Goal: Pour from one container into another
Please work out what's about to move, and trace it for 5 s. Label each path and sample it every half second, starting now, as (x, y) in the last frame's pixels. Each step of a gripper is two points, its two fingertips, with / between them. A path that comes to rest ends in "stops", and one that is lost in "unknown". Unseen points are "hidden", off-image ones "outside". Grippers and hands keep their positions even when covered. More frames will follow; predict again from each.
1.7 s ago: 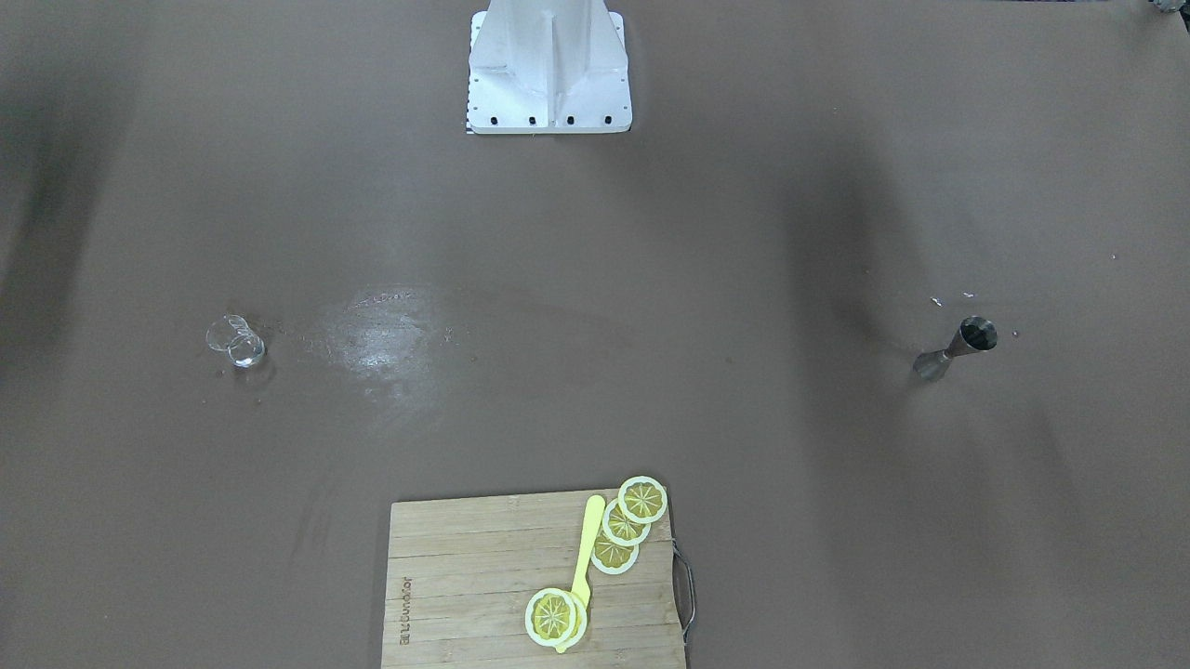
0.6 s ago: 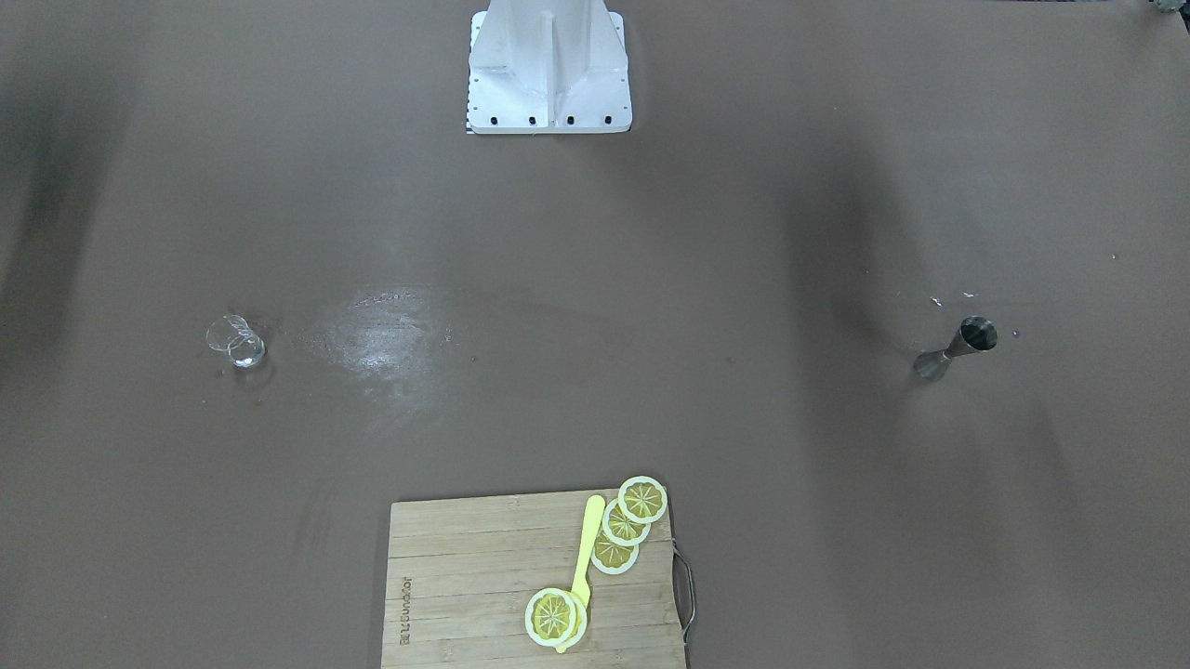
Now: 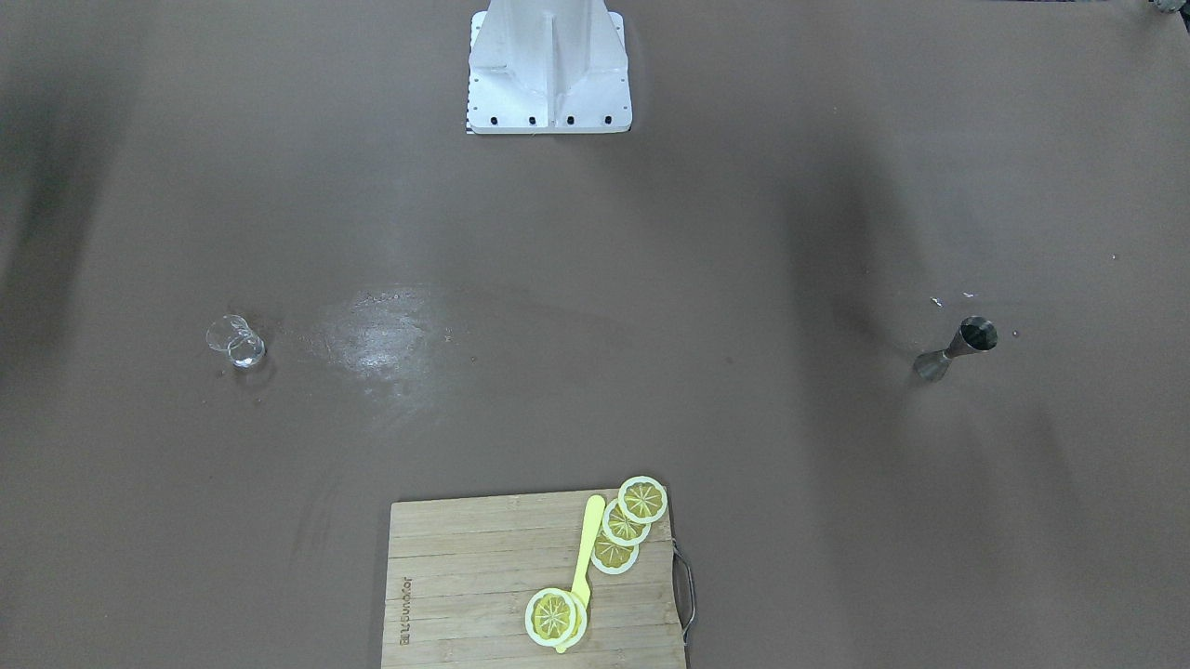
robot's right gripper: outside outside outside outside outside outside outside outside outside outside (9, 265)/outside

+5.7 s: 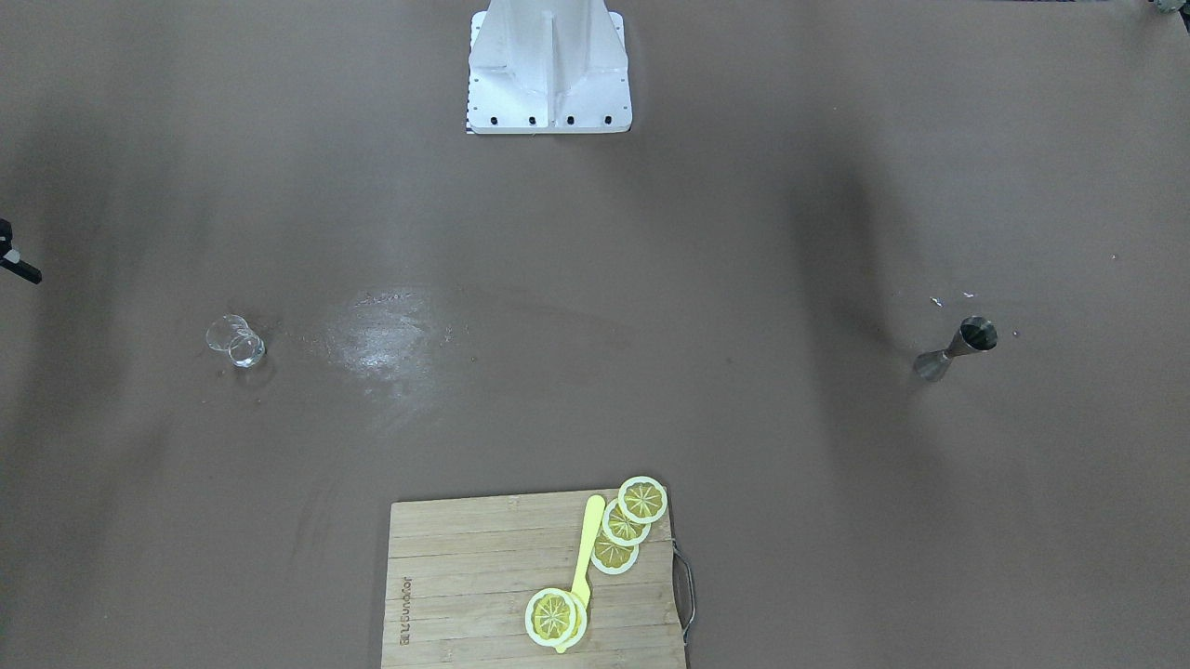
robot's left gripper: outside outside outside/(1169, 223) (1177, 267)/(1087, 245) (1074, 243)/(993, 223) (1033, 227)/(963, 212) (1045, 225)/(980, 216) (1056, 234)/(992, 233) (1077, 249)/(1011, 258) (1032, 277)/(971, 284) (1001, 297)/(944, 305)
robot's right gripper: (40, 278)/outside (56, 288)/outside (63, 290)/(8, 350) (87, 292)/(36, 359) (98, 287)/(58, 355) (128, 288)/(105, 351) (158, 296)/(143, 357) (186, 318)/(173, 378) (213, 314)/(205, 373) (227, 317)/(222, 376) (238, 325)/(233, 383)

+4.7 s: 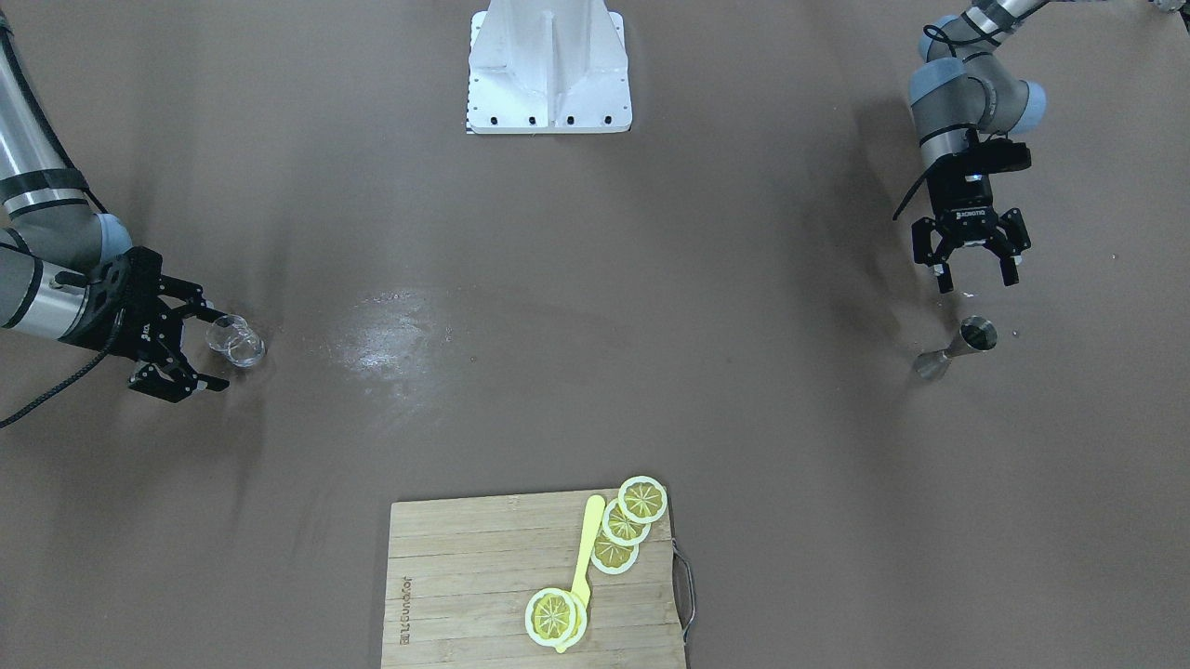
clear glass measuring cup: (236, 342) (236, 342) (234, 343) (198, 354) (161, 365) (126, 376) (99, 384) (102, 380) (101, 373) (91, 356) (81, 325)
steel double-cone jigger: (956, 349) (956, 349) (956, 349) (956, 349) (956, 349) (956, 349) (956, 349) (956, 349) (956, 349) (946, 346) (877, 338)
robot's left gripper: (1011, 286)/(951, 293) (998, 304)/(945, 311) (997, 310)/(943, 317) (997, 321)/(935, 334) (1002, 344)/(941, 359) (996, 359)/(945, 373) (980, 369)/(954, 376) (977, 370)/(951, 376) (973, 370)/(948, 376) (965, 372)/(951, 375) (908, 372)/(892, 374)
robot's right gripper: (232, 322)/(226, 381) (241, 325)/(237, 381) (246, 327)/(243, 375) (233, 340)/(230, 372) (181, 351)/(174, 386) (142, 358)/(131, 395) (116, 366)/(97, 407) (114, 362)/(92, 404) (132, 362)/(110, 404) (121, 346)/(102, 387) (110, 318)/(91, 360)

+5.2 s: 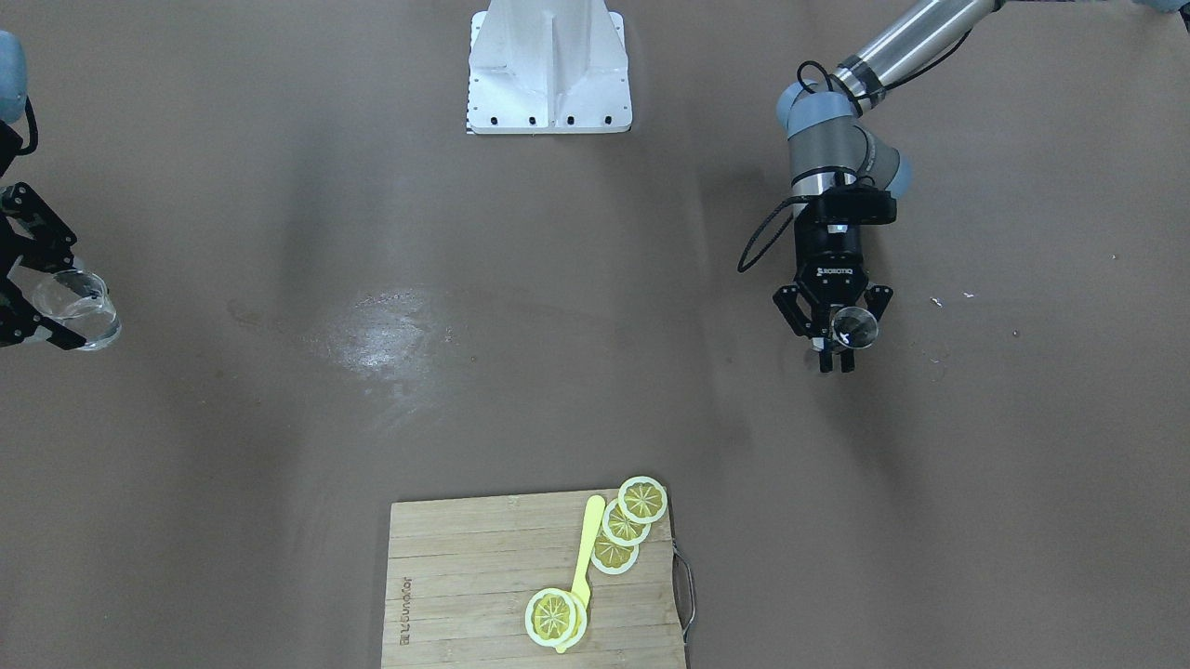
clear glass measuring cup: (76, 310) (71, 280) (69, 257) (75, 248) (81, 239) (113, 234) (198, 237) (263, 232) (304, 230) (346, 228) (369, 223)
steel double-cone jigger: (842, 334) (720, 326) (623, 312) (576, 291) (529, 269) (488, 256) (465, 261) stops
robot's left gripper: (850, 373)/(832, 373) (715, 368)/(696, 365) (623, 356)/(606, 351) (589, 347)/(573, 341) (537, 322)/(522, 314) (483, 293)/(469, 285) (461, 300)/(448, 291) stops
robot's right gripper: (104, 300)/(85, 342) (101, 275)/(80, 318) (96, 239)/(76, 282) (107, 230)/(88, 275) (109, 227)/(90, 274) (136, 225)/(122, 273) (220, 229)/(213, 275) (276, 227)/(270, 272) (324, 233)/(320, 279) (356, 230)/(354, 275) (361, 221)/(363, 265)

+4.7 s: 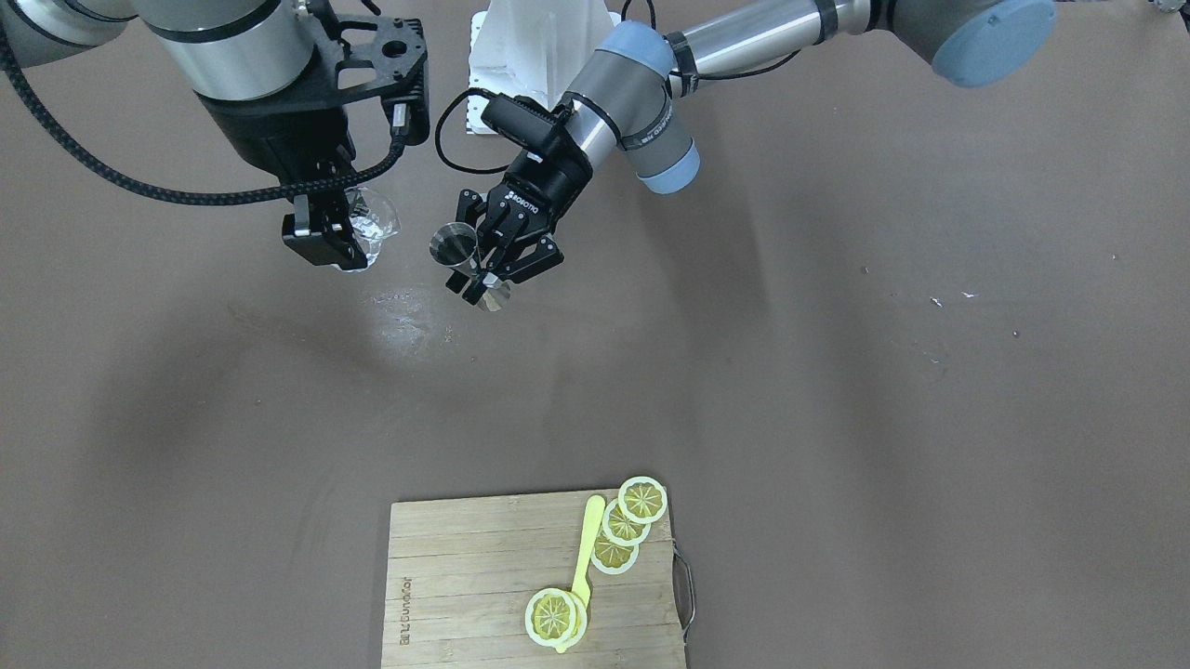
clear glass measuring cup: (363, 227) (374, 220) (385, 213) (390, 208) (390, 203) (393, 207) (396, 213) (398, 216) stops
robot's right gripper: (362, 226)/(361, 270) (362, 219)/(365, 263) (381, 204)/(388, 246) (387, 196)/(394, 237) (386, 192)/(395, 233) (400, 198)/(409, 239) (393, 204)/(403, 245) (384, 204)/(395, 246) (394, 209)/(406, 251) stops

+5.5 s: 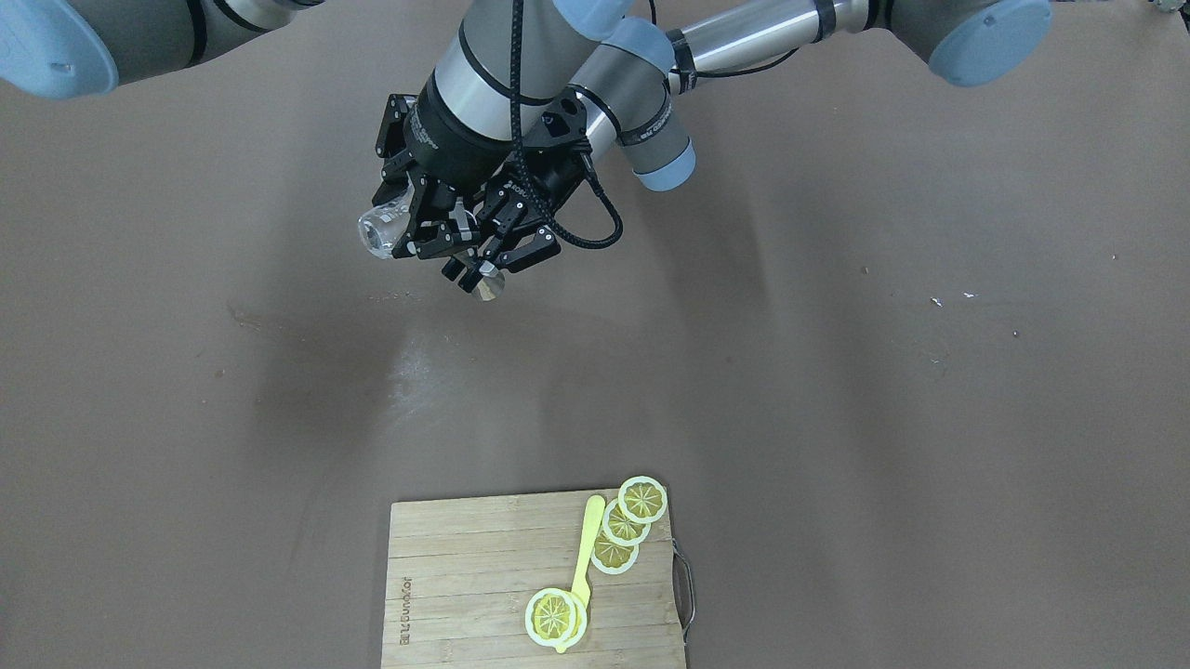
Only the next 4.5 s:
clear glass measuring cup: (398, 229) (403, 229) (402, 229) (327, 232) (261, 236) (249, 251) (238, 267) (227, 286) (216, 305) (210, 316)
steel double-cone jigger: (467, 253) (468, 253) (470, 253) (499, 264) (547, 278) (713, 314) (827, 334) (885, 337) (944, 340) (976, 342)
robot's left gripper: (460, 291)/(447, 281) (461, 290)/(447, 280) (461, 290)/(448, 280) (468, 294)/(455, 284) (531, 318)/(515, 310) (705, 368)/(688, 362) (848, 366)/(830, 361) (934, 351)/(917, 346) (976, 378)/(957, 372) (966, 368)/(949, 364)
robot's right gripper: (387, 214)/(404, 258) (386, 215)/(404, 259) (397, 219)/(415, 262) (338, 227)/(351, 272) (257, 228)/(265, 270) (252, 246)/(256, 281) (256, 258)/(255, 293) (244, 271)/(237, 305) (235, 296)/(223, 329) (228, 308)/(214, 340)

